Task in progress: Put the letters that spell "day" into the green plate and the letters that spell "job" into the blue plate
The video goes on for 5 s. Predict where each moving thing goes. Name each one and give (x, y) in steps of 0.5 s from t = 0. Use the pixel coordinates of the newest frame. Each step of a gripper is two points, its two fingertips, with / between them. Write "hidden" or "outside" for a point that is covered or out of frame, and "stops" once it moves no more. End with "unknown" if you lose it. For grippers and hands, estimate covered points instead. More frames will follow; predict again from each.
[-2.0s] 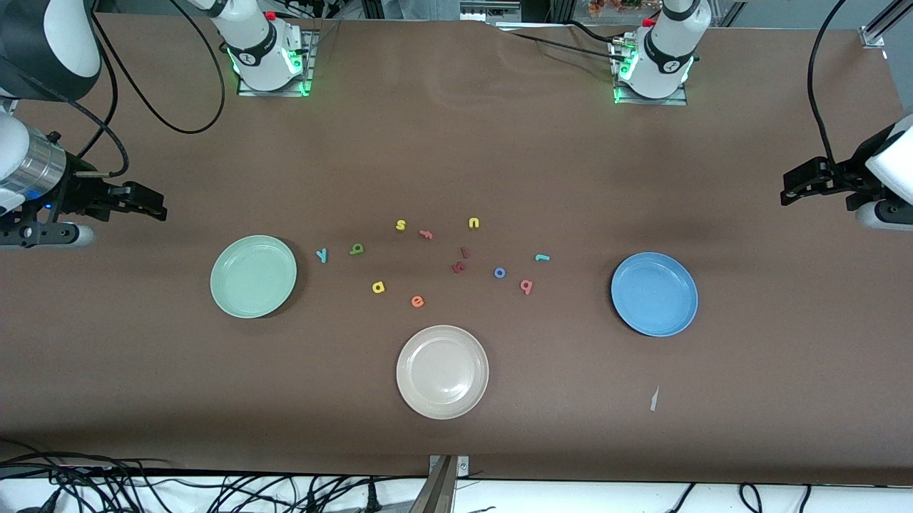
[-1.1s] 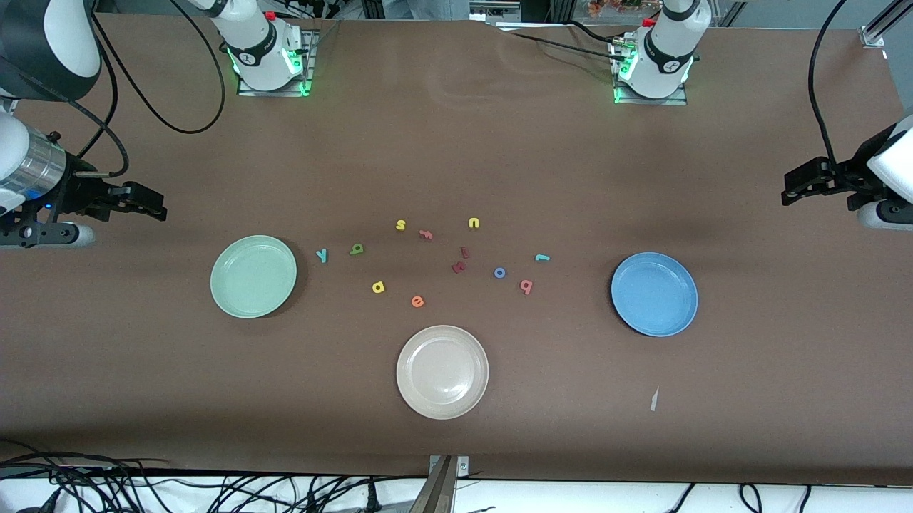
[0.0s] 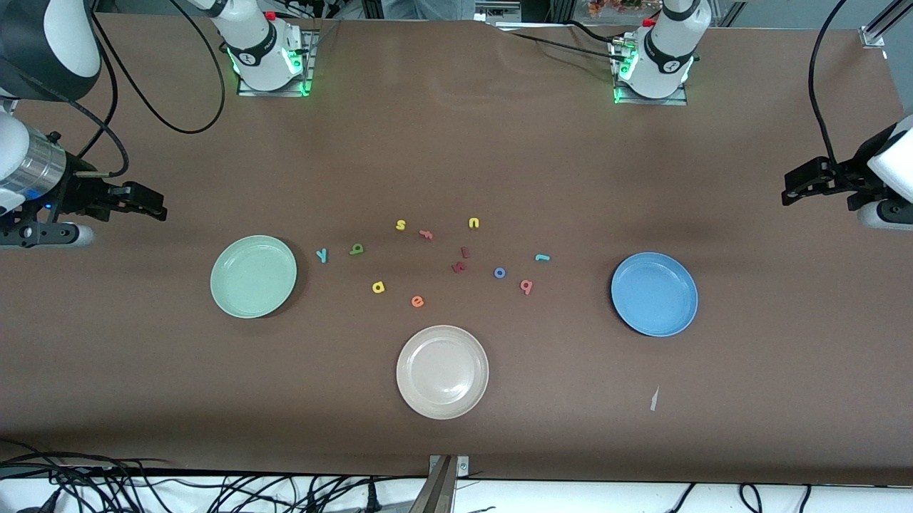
robot's left gripper: (786, 199)/(847, 203) (786, 199)/(847, 203) (786, 199)/(847, 203) (786, 199)/(847, 203) (786, 199)/(847, 203) (786, 199)/(847, 203) (791, 198)/(853, 203) (791, 199)/(853, 204) (761, 239)/(815, 242) (724, 252)/(774, 257) (621, 269)/(663, 269)
robot's right gripper: (111, 216)/(163, 215) (111, 216)/(163, 215) (112, 216)/(163, 215) (112, 216)/(163, 215) (112, 216)/(164, 215) (113, 216)/(164, 215) (113, 216)/(164, 215) (126, 221)/(177, 218) (177, 241)/(226, 234) (217, 255)/(264, 247) (262, 259)/(303, 249)

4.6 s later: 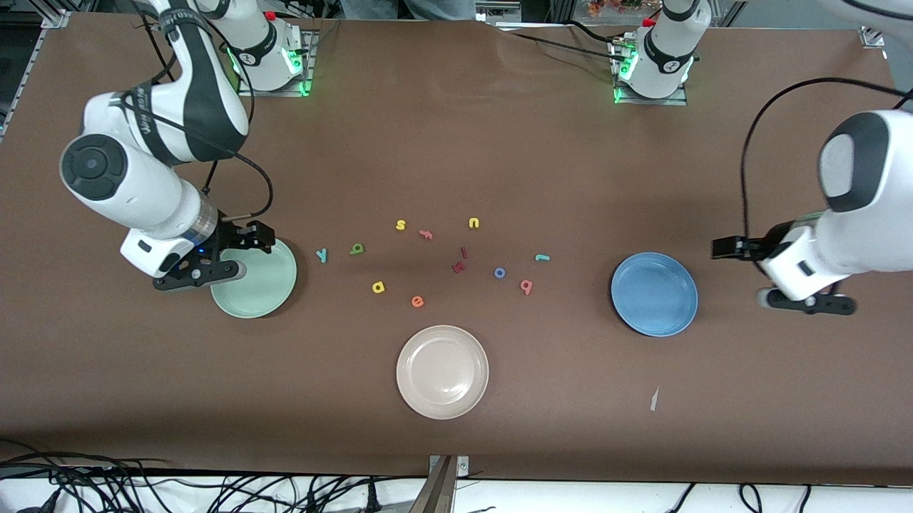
robot's left gripper: (713, 253)/(762, 258) (612, 269)/(654, 267) (562, 260)/(595, 241) (559, 280)/(569, 246) (558, 290)/(557, 256) (544, 282)/(543, 251) (541, 275)/(540, 260) (541, 270)/(541, 266) (587, 261)/(590, 257) (649, 276)/(654, 275) (626, 294)/(652, 286)
robot's right gripper: (220, 258)/(267, 249) (268, 258)/(308, 248) (293, 263)/(329, 252) (300, 263)/(334, 253) (304, 263)/(335, 253) (309, 262)/(335, 255) (311, 261)/(333, 255) (314, 261)/(329, 257) (319, 260)/(326, 258) (304, 257)/(310, 256) (249, 265)/(254, 263)

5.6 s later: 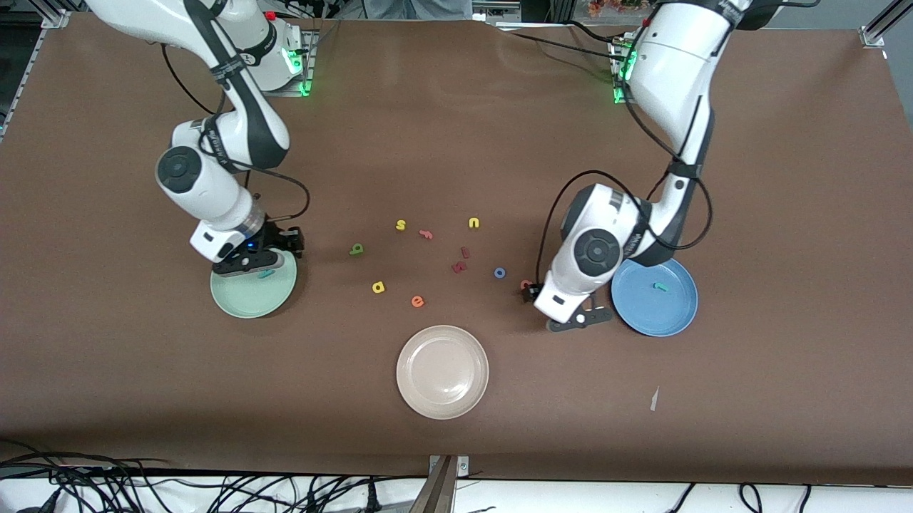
green letter d: (357, 249) (357, 249) hidden hidden hidden hidden hidden hidden hidden (250, 284) (250, 284)
pink letter b: (526, 286) hidden hidden hidden hidden hidden hidden (646, 298) stops
robot's left gripper: (535, 297)/(573, 289) (512, 294)/(547, 287) (516, 286)/(539, 283) (521, 282)/(534, 280) (545, 284)/(558, 283) (632, 285)/(646, 284) (636, 291)/(657, 289) (562, 290)/(597, 275) (505, 295)/(530, 269) (489, 288)/(508, 261) (491, 285)/(503, 263)
robot's right gripper: (273, 259)/(297, 255) (329, 249)/(354, 247) (347, 248)/(371, 246) (346, 246)/(370, 244) (348, 248)/(370, 246) (351, 249)/(365, 247) (353, 250)/(363, 249) (291, 262)/(302, 260) (239, 269)/(260, 264) (280, 267)/(311, 263) (336, 285)/(367, 281)

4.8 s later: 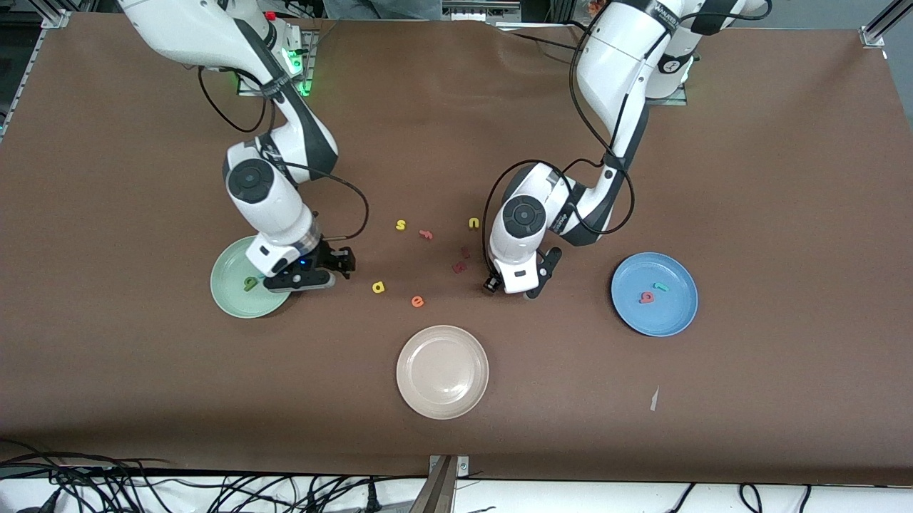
yellow letter a: (378, 286) hidden hidden hidden hidden hidden hidden (258, 249) stops
robot's left gripper: (492, 287)/(506, 264) (490, 283)/(499, 266) (494, 282)/(498, 272) (548, 301)/(555, 292) (620, 297)/(631, 292) (647, 291)/(674, 288) (672, 287)/(713, 280) (741, 280)/(782, 268) (785, 221)/(835, 212) (780, 182)/(833, 178) (769, 179)/(822, 175)
robot's right gripper: (316, 278)/(347, 275) (362, 284)/(392, 280) (367, 286)/(395, 281) (371, 287)/(390, 284) (371, 290)/(383, 288) (306, 293)/(318, 290) (242, 249)/(264, 243) (222, 246)/(263, 236) (178, 238)/(227, 232) (118, 211)/(171, 210) (102, 209)/(154, 209)

